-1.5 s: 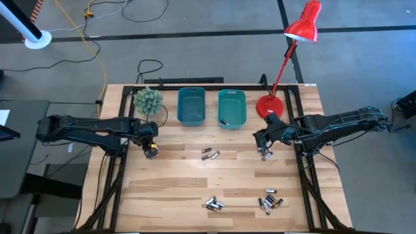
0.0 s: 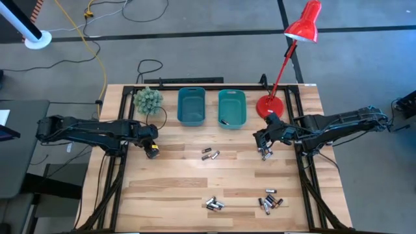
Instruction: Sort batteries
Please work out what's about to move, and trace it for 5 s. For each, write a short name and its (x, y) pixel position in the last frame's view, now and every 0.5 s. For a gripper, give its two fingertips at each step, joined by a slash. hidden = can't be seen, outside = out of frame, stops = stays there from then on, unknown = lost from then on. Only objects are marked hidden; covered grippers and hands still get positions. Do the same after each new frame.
robot's left gripper: (152, 142)/(155, 146) (151, 143)/(152, 145) (151, 142)/(152, 143) (164, 124)/(166, 125) (192, 105)/(193, 106) (195, 108)/(196, 109) (193, 107)/(194, 109) (193, 106)/(195, 110) (191, 96)/(194, 100) (185, 103)/(189, 108) (182, 131)/(186, 136)
robot's right gripper: (253, 135)/(257, 133) (253, 135)/(257, 133) (253, 135)/(257, 133) (253, 135)/(257, 133) (253, 140)/(257, 137) (253, 141)/(257, 138) (253, 137)/(257, 135) (253, 137)/(257, 135) (254, 137)/(258, 135) (264, 138)/(269, 136) (264, 141)/(270, 139)

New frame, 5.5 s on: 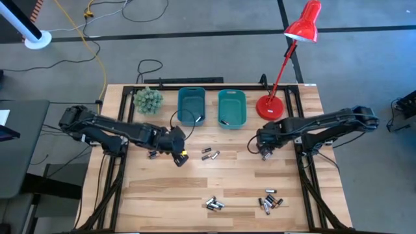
robot's left gripper: (181, 145)/(185, 149) (181, 146)/(185, 150) (182, 144)/(186, 148) (184, 144)/(188, 148) (185, 143)/(187, 149) (183, 140)/(185, 145) (175, 136)/(178, 141) (172, 134)/(174, 139) (170, 132)/(172, 137) (169, 129)/(172, 134) (169, 127)/(172, 132)
robot's right gripper: (269, 147)/(275, 144) (269, 150)/(274, 148) (270, 152)/(276, 149) (274, 151)/(276, 150) (274, 147)/(275, 147) (262, 126)/(263, 126) (215, 111)/(216, 111) (196, 114)/(197, 114) (199, 117)/(200, 116) (197, 117)/(200, 114) (205, 103)/(208, 99)

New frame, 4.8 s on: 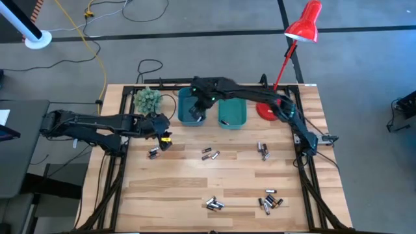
robot's left gripper: (169, 128)/(172, 132) (169, 127)/(171, 132) (158, 134)/(161, 139) (156, 142)/(159, 147) (155, 145)/(157, 150) (152, 148)/(154, 151) (156, 147)/(157, 148) (170, 136)/(171, 137) (184, 113)/(185, 115) (196, 101)/(197, 102) (193, 103)/(195, 106)
robot's right gripper: (197, 109)/(200, 106) (223, 111)/(226, 108) (253, 127)/(257, 126) (255, 136)/(259, 134) (256, 136)/(260, 134) (256, 136)/(260, 134) (256, 137)/(260, 135) (264, 145)/(268, 142) (267, 157)/(271, 155) (265, 152)/(269, 151) (264, 145)/(268, 145)

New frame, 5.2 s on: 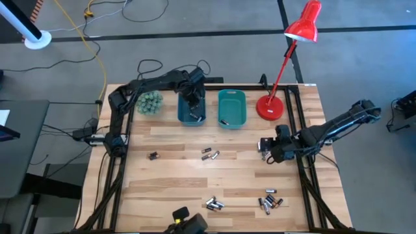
robot's left gripper: (195, 101)/(196, 105) (194, 91)/(196, 95) (192, 100)/(195, 104) (169, 121)/(173, 125) (153, 144)/(155, 148) (151, 148)/(153, 153) (152, 149)/(153, 154) (152, 147)/(153, 152) (154, 146)/(156, 150) (156, 149)/(158, 153) (153, 151)/(155, 155)
robot's right gripper: (264, 143)/(268, 144) (264, 143)/(268, 143) (265, 148)/(269, 147) (267, 153)/(270, 151) stops

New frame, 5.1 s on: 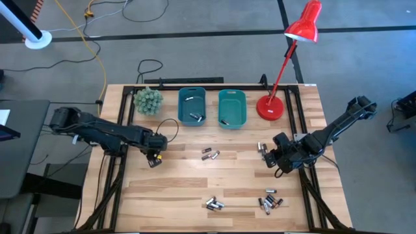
robot's left gripper: (152, 151)/(154, 155) (160, 145)/(160, 146) (184, 107)/(185, 109) (224, 95)/(224, 97) (230, 109)/(230, 110) (231, 108)/(232, 112) (232, 100)/(233, 106) (213, 94)/(215, 100) (177, 113)/(181, 119) (161, 131)/(163, 137) (152, 142)/(154, 147)

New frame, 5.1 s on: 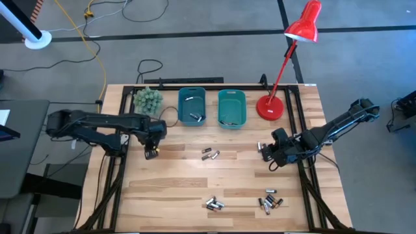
robot's left gripper: (153, 143)/(154, 148) (154, 149)/(154, 155) (151, 152)/(151, 157) (163, 150)/(163, 151) (202, 120)/(202, 121) (227, 103)/(227, 104) (231, 106)/(231, 110) (228, 102)/(230, 108) (223, 100)/(225, 107) (214, 119)/(217, 127) (188, 132)/(193, 137)

